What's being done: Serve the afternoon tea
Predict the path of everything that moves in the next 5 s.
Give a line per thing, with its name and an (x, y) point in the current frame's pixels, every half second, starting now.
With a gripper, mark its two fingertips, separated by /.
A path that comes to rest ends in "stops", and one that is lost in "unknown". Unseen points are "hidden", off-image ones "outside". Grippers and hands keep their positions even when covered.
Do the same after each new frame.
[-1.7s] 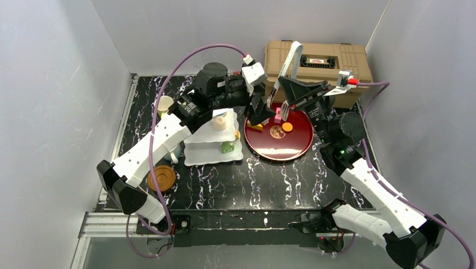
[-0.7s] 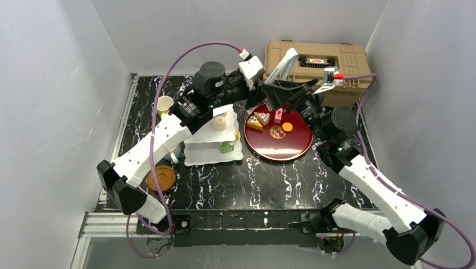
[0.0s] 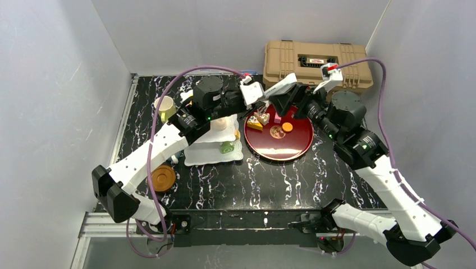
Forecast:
white-handled serving tongs: (274, 91) (277, 94) (280, 96) (281, 97) (277, 101) (269, 102) (264, 107) (264, 109) stops
robot's left gripper: (264, 97)/(266, 102) (269, 100)/(270, 105) (268, 99)/(270, 104) (268, 91)/(277, 115) (242, 73)/(260, 99) (187, 60)/(215, 78) (178, 74)/(206, 91) (179, 74)/(207, 91) (180, 72)/(208, 88) stops
robot's right gripper: (270, 96)/(290, 95) (263, 95)/(280, 94) (265, 94)/(275, 94) (269, 95)/(278, 95) (271, 97)/(282, 96) (263, 96)/(274, 94) (255, 103)/(266, 99) (255, 105)/(265, 101) (255, 113)/(267, 108) (257, 109)/(264, 107) (259, 110)/(267, 106)

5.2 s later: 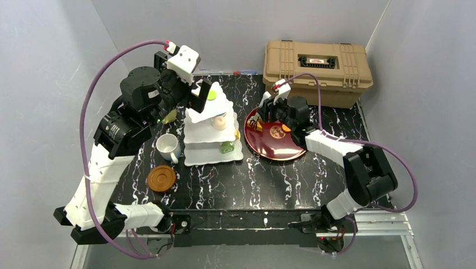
white-handled serving tongs: (260, 111) (260, 111) (265, 108) (250, 117) (233, 126) (225, 124) (217, 123) (216, 123) (215, 123) (225, 119) (258, 112)
yellow cake slice: (254, 124) (254, 124) (258, 120) (243, 129) (225, 136) (217, 133) (209, 129) stops
robot's right gripper: (257, 108)/(265, 104) (256, 109)/(263, 106) (260, 104)/(267, 100) (251, 114)/(259, 108) (221, 128)/(228, 121) (213, 124)/(221, 118) (212, 119)/(220, 114) (210, 121)/(219, 116) (210, 123)/(222, 117) (217, 116)/(226, 111) (257, 105)/(267, 102)

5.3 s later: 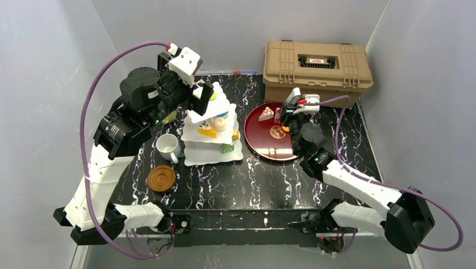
white-handled serving tongs: (289, 108) (294, 111) (292, 112) (291, 112) (290, 111) (290, 105) (267, 82) (241, 74) (224, 77) (224, 77) (247, 71)
orange macaron: (287, 127) (287, 127) (287, 127) (287, 127) (287, 127) (287, 123) (263, 100) (238, 93) (223, 98) (220, 101) (217, 103)
robot's left gripper: (186, 72)/(213, 90) (187, 72)/(214, 90) (188, 72)/(215, 90) (188, 72)/(215, 90) (188, 72)/(215, 90) (188, 71)/(215, 90) (188, 71)/(215, 89) (177, 68)/(206, 84) (162, 67)/(191, 79) (165, 69)/(194, 81) (166, 69)/(194, 82)
robot's right gripper: (285, 100)/(294, 100) (293, 106)/(301, 107) (289, 107)/(298, 108) (287, 107)/(299, 107) (287, 106)/(298, 106) (287, 104)/(297, 104) (269, 76)/(279, 73) (227, 72)/(237, 66) (218, 76)/(227, 70) (217, 76)/(228, 69) (235, 66)/(246, 60)

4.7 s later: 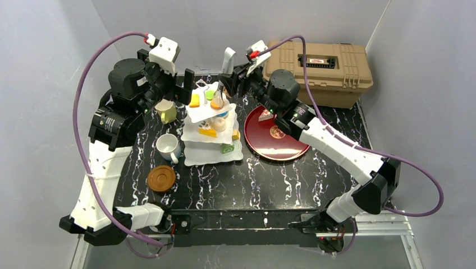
white-handled serving tongs: (225, 77) (266, 67) (282, 95) (282, 99) (283, 100) (281, 101) (282, 101) (285, 96) (281, 100) stops
robot's right gripper: (219, 75)/(229, 68) (259, 64)/(269, 60) (280, 91)/(288, 90) (280, 92)/(288, 92) (281, 92)/(290, 92) (279, 94)/(289, 95) (279, 95)/(288, 96) (284, 88)/(293, 88) (280, 95)/(288, 94) stops

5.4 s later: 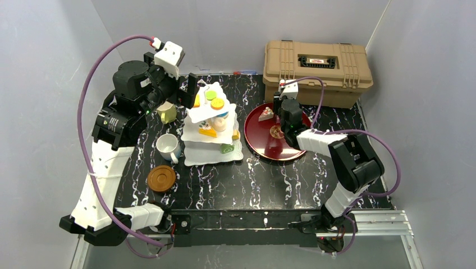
white-handled serving tongs: (279, 103) (280, 102) (286, 100) (276, 111) (256, 131) (232, 147) (214, 143) (200, 145) stops
pink rectangular cake: (278, 115) (279, 115) (281, 114) (270, 127) (249, 147) (228, 161) (211, 155) (198, 154) stops
robot's left gripper: (172, 73)/(199, 86) (172, 73)/(199, 86) (172, 73)/(199, 86) (172, 74)/(199, 87) (174, 75)/(200, 88) (175, 81)/(201, 94) (175, 84)/(200, 97) (176, 84)/(201, 97) (178, 84)/(203, 99) stops
robot's right gripper: (277, 97)/(285, 97) (278, 97)/(286, 96) (282, 95)/(290, 95) (274, 108)/(283, 106) (253, 128)/(261, 125) (227, 145)/(234, 140) (211, 140)/(219, 136) (197, 143)/(205, 139) (193, 147)/(201, 142) (194, 140)/(202, 137) (195, 143)/(203, 140)

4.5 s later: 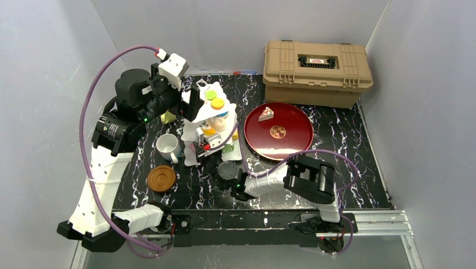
white-handled serving tongs: (198, 144) (199, 146) (213, 147) (236, 147) (249, 132) (258, 112) (264, 100) (261, 100) (260, 98) (263, 101) (271, 103)
robot's right gripper: (194, 141)/(202, 137) (195, 144)/(204, 140) (198, 146)/(207, 141) (226, 145)/(235, 142) (275, 115)/(283, 115) (269, 104)/(277, 105) (262, 94)/(269, 94) (259, 95)/(266, 95) (256, 93)/(263, 93) (260, 96)/(268, 97) (268, 97)/(276, 98)

